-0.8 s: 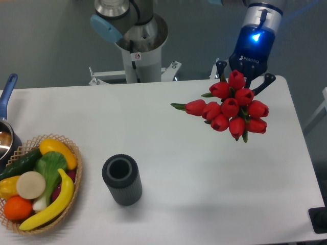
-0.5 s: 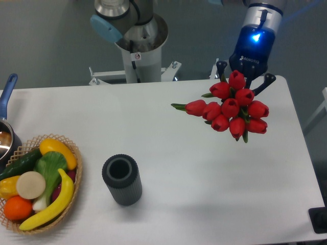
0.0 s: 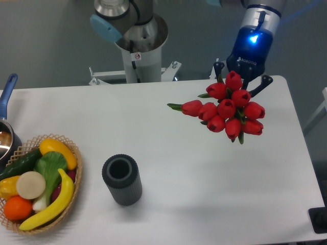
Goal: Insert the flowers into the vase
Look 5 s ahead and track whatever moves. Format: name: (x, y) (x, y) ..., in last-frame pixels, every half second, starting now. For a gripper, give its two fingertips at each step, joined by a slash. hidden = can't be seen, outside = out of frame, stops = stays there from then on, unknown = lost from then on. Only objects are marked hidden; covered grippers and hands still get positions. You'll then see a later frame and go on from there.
red tulip bouquet: (227, 108) (202, 110) (172, 108) (134, 99) (110, 95) (96, 105) (92, 120) (95, 130) (100, 143) (102, 150) (103, 156)
gripper: (234, 112)/(224, 109) (222, 117)/(212, 113) (187, 126)/(178, 120) (152, 120)/(144, 113) (124, 123)/(117, 115) (108, 134)/(102, 125) (104, 144)/(99, 135) (106, 150)/(100, 140) (110, 159)/(104, 150) (112, 166)/(107, 157) (113, 169)/(108, 160)

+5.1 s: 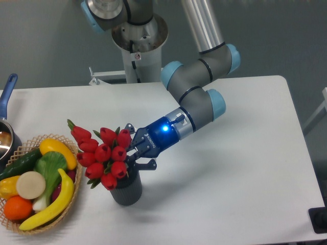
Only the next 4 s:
red tulip bouquet: (103, 157) (103, 160) (104, 157) (105, 155) (106, 153) (106, 152) (106, 152) (104, 150) (103, 148)
gripper: (114, 169)/(109, 161) (115, 173)/(109, 164) (121, 178)/(108, 157) (126, 179)/(109, 152) (130, 177)/(112, 150) (148, 167)/(128, 143) (191, 150)/(168, 133) (238, 103)/(209, 91) (257, 64)/(233, 49)

